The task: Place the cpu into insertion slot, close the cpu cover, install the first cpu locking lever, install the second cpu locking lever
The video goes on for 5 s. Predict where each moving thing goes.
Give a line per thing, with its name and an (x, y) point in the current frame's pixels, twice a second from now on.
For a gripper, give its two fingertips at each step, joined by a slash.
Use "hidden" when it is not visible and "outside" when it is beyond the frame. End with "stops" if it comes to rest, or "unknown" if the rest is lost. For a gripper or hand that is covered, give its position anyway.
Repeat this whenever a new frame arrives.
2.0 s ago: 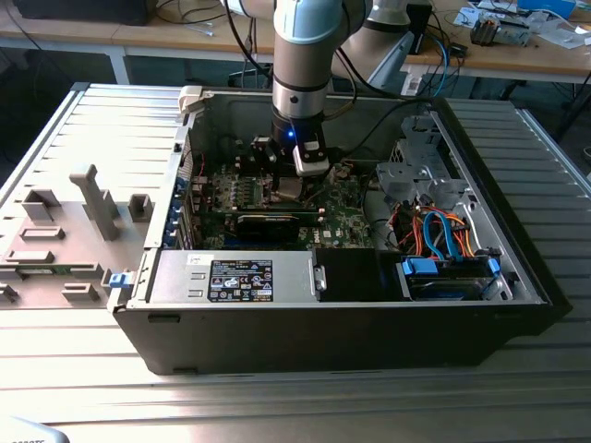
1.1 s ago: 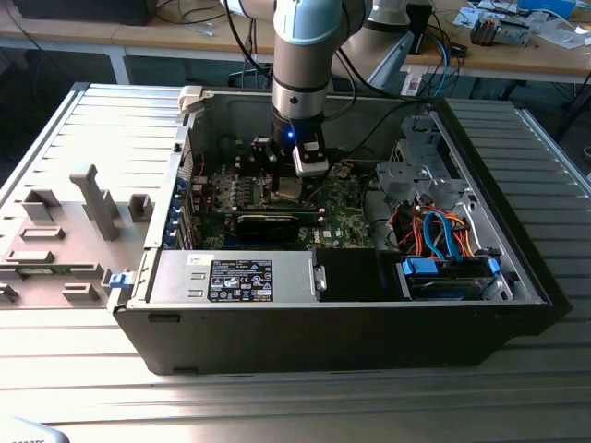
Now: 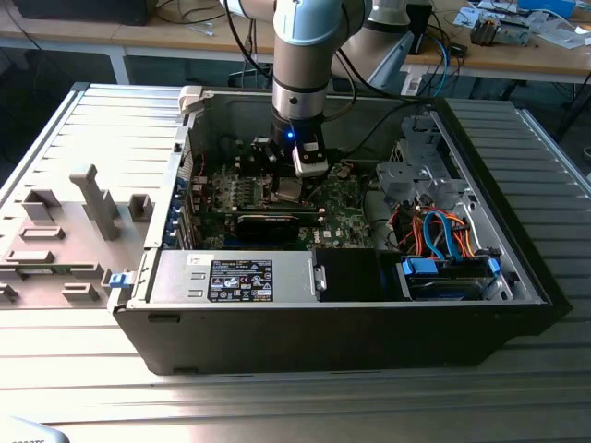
silver square CPU: (289, 189) (289, 189) (289, 189) (289, 189) (289, 189) (289, 189) (289, 188) (290, 185) (291, 178) (291, 174) (291, 173)
gripper: (302, 195)/(279, 190) (302, 195)/(279, 190) (302, 196)/(279, 190) (302, 196)/(279, 190) (302, 196)/(279, 190) (302, 196)/(279, 190) (302, 195)/(279, 189) (303, 189)/(279, 183) (304, 181)/(280, 175) stops

